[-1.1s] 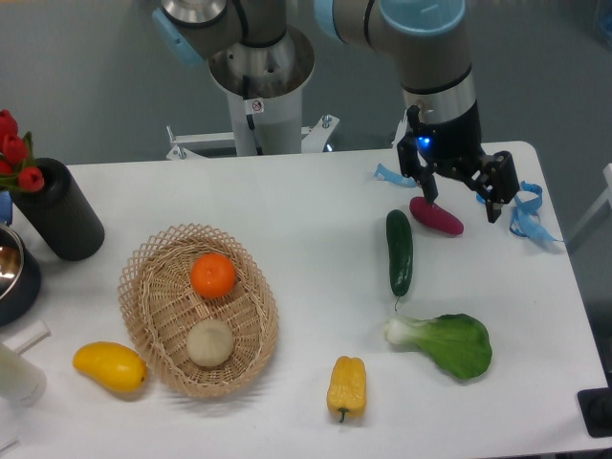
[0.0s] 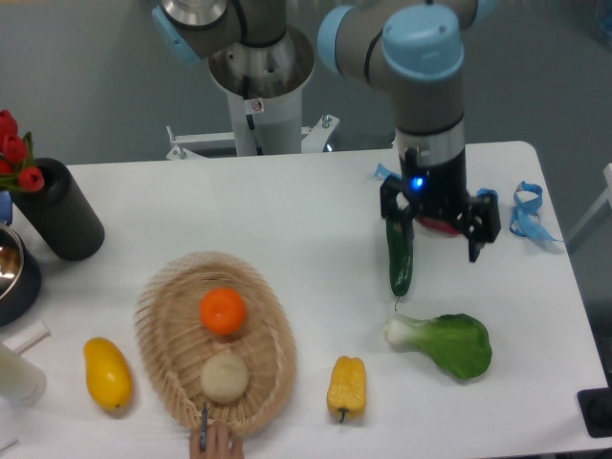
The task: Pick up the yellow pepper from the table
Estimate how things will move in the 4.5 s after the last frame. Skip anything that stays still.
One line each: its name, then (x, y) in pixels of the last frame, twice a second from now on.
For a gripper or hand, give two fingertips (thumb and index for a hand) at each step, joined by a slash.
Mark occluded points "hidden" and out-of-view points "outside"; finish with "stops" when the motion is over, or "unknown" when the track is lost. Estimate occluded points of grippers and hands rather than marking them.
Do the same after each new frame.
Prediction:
yellow pepper: (347, 387) (347, 387) (347, 387) (347, 387) (347, 387) (347, 387) (348, 388) (350, 388) (354, 391) (376, 385)
wicker basket: (216, 342) (242, 337) stops
orange: (223, 311) (272, 308) (270, 314) stops
human hand: (194, 432)/(212, 424) (180, 421)/(200, 409) outside outside outside outside outside outside outside outside
gripper: (476, 250)/(417, 236) (450, 307)/(388, 298) (435, 342)/(376, 336) (421, 367)/(365, 361) (405, 385)/(349, 380) (391, 389)/(337, 383) (384, 389)/(331, 383) (381, 389)/(337, 384) (369, 389)/(355, 387) (392, 387)/(377, 383)

